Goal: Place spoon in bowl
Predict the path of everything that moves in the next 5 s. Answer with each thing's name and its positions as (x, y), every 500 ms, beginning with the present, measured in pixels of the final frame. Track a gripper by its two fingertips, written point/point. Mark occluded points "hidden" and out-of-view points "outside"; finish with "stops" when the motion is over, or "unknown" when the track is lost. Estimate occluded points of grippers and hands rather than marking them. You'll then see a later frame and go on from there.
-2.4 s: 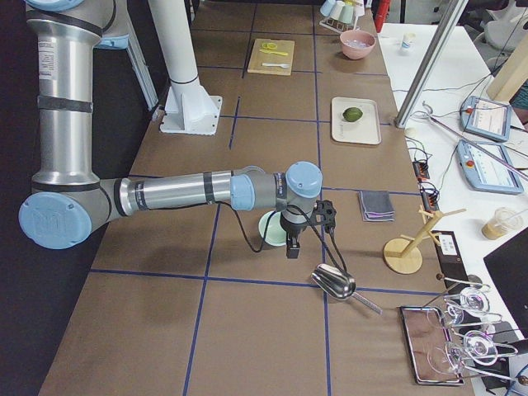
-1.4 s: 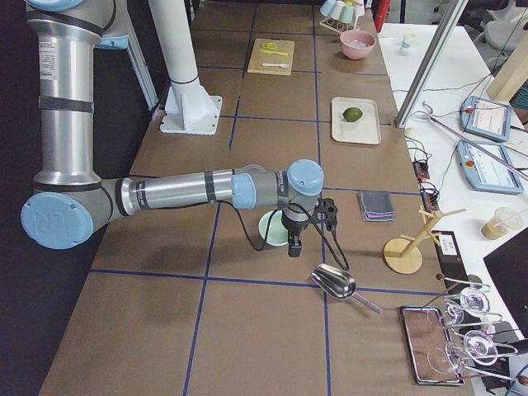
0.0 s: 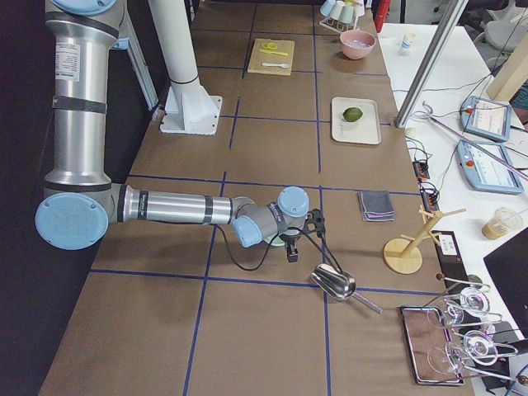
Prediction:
light green bowl: (274, 229) hidden hidden hidden hidden (285, 110) (287, 111) stops
robot's left gripper: outside outside outside outside outside outside outside outside (292, 12)/(289, 16) (287, 37)/(284, 44) (282, 53)/(279, 61)
robot's right gripper: (286, 233)/(291, 256) (278, 236)/(283, 257) (278, 242)/(279, 246) (286, 194)/(286, 196) (286, 140)/(286, 141) (282, 121)/(282, 121) (285, 121)/(285, 122) (288, 114)/(285, 123) (298, 114)/(292, 133) (302, 136)/(297, 158) (301, 142)/(297, 164)

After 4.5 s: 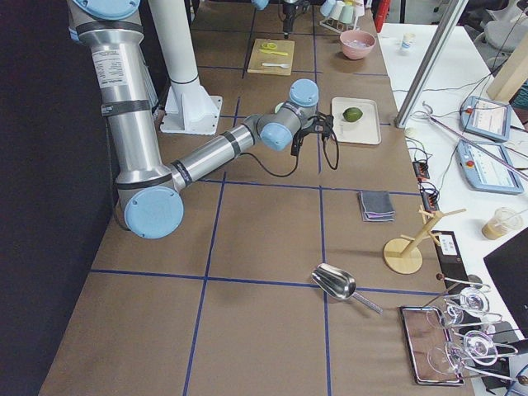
white spoon: (276, 65) (276, 65) (276, 65) (276, 65) (277, 66) (279, 69) (282, 72) (282, 83) (282, 95) (282, 105) (282, 107)
robot's left gripper: (287, 37)/(284, 44) (282, 53)/(279, 61) (282, 56)/(278, 64) (281, 59)/(278, 67) (280, 62)/(278, 68) (278, 65)/(278, 66) (282, 70)/(282, 71) (289, 87)/(288, 89) (290, 101)/(290, 103) (288, 106)/(287, 108) (289, 104)/(288, 110)

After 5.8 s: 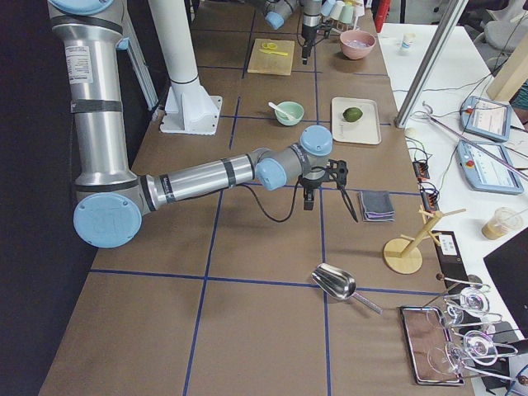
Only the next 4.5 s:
robot's left gripper: (308, 58)/(305, 66) (314, 20)/(310, 26) outside outside outside outside outside outside stops
robot's right gripper: (309, 180)/(307, 203) (311, 211)/(313, 237) (310, 229)/(314, 256) (307, 231)/(311, 258) (301, 231)/(304, 259) (297, 231)/(300, 258) (294, 236)/(297, 263) (295, 235)/(298, 262) stops

